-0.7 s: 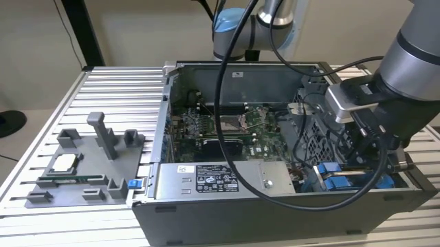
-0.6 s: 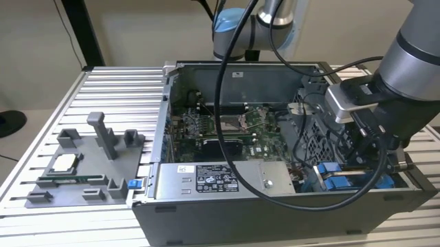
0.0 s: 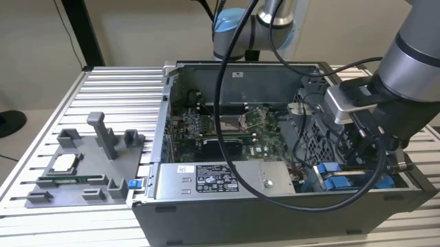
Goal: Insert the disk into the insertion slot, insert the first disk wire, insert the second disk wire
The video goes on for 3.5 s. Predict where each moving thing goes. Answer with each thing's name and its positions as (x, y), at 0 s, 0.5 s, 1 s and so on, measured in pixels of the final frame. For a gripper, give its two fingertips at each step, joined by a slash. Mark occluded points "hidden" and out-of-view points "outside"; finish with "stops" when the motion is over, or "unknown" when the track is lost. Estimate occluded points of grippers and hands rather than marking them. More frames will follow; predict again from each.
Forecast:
gripper: (352, 160)/(352, 160) (352, 161)/(352, 161) (351, 161)/(351, 161) (351, 163)/(351, 163) (341, 138)/(367, 182) (347, 129)/(374, 174) (352, 120)/(382, 165) (355, 115)/(386, 160)

